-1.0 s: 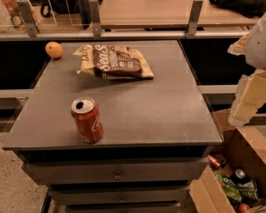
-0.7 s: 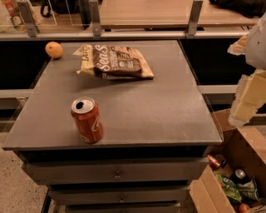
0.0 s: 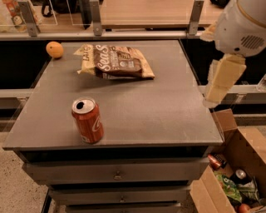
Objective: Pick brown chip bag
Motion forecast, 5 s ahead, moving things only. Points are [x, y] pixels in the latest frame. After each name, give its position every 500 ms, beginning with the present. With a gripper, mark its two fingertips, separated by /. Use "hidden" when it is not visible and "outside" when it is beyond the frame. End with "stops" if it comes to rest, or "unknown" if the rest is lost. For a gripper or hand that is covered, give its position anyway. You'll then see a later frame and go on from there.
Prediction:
robot gripper: [209, 105]/[202, 37] [185, 89]/[175, 28] [167, 78]/[155, 23] [156, 77]/[147, 24] [145, 77]/[140, 26] [131, 79]/[129, 29] [117, 81]/[117, 33] [105, 83]/[106, 37] [96, 85]/[98, 41] [92, 86]/[95, 46] [91, 83]/[93, 58]

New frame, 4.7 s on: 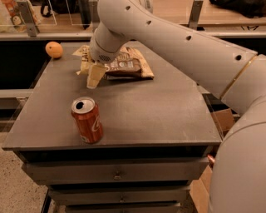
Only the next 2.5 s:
brown chip bag: [114, 62] [114, 64] [117, 63] [122, 61] [125, 55] [127, 41]
robot gripper: [91, 87]/[94, 47] [90, 81]/[93, 63] [95, 72]/[95, 63] [102, 62]/[100, 55] [105, 50]/[101, 44] [108, 35]/[104, 28]

